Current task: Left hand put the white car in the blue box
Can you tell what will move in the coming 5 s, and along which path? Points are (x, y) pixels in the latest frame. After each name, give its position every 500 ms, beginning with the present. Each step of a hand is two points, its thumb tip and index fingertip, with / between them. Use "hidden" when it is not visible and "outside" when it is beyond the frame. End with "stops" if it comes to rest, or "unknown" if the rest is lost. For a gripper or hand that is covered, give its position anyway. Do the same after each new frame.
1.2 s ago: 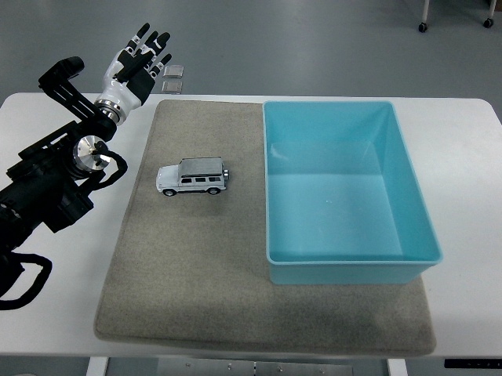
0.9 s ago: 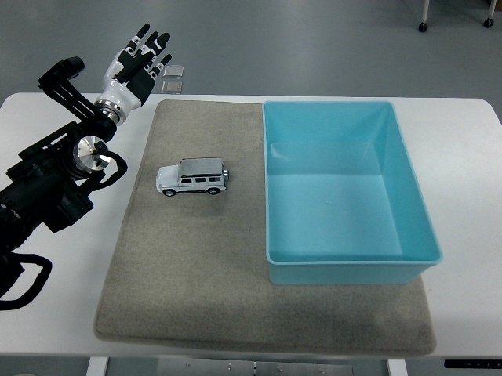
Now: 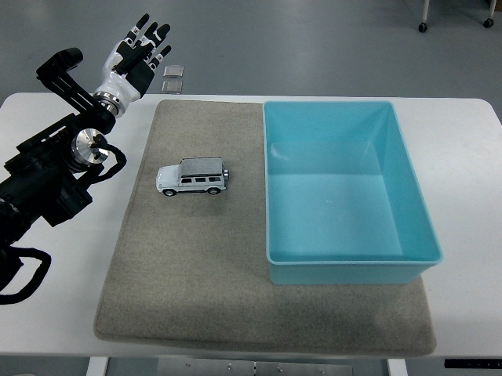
white toy car: (193, 176) (193, 176) (193, 176) (193, 176) (193, 176) (193, 176) (193, 176) (193, 176) (199, 165) (209, 150) (221, 128)
black and white robot hand: (153, 44)/(147, 16) (190, 34)/(164, 9) (224, 57)/(206, 7) (196, 122)/(213, 67) (175, 157)/(216, 110) (184, 179)/(225, 137) (192, 189)/(229, 151) (197, 188)/(227, 156) (204, 174)/(224, 147) (212, 155)/(227, 131) (223, 130)/(236, 106)

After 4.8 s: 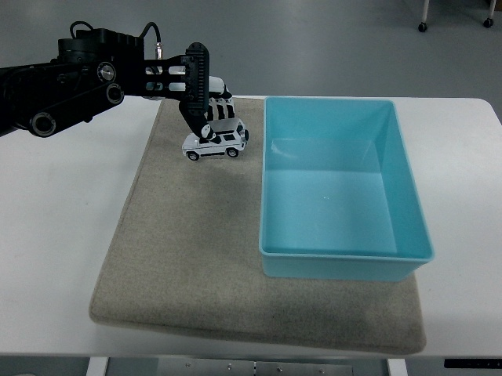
white toy car: (217, 140) (228, 109) (271, 102) (321, 116) (325, 147) (315, 167) (310, 178) stops
black and white robot hand: (219, 142)/(232, 118) (230, 112)/(244, 87) (272, 105)/(287, 77) (322, 120)/(339, 91) (325, 150)/(343, 123) (314, 169)/(334, 142) (310, 173)/(343, 128) (305, 132)/(332, 73) (300, 69)/(294, 3) outside (159, 0)/(152, 0)

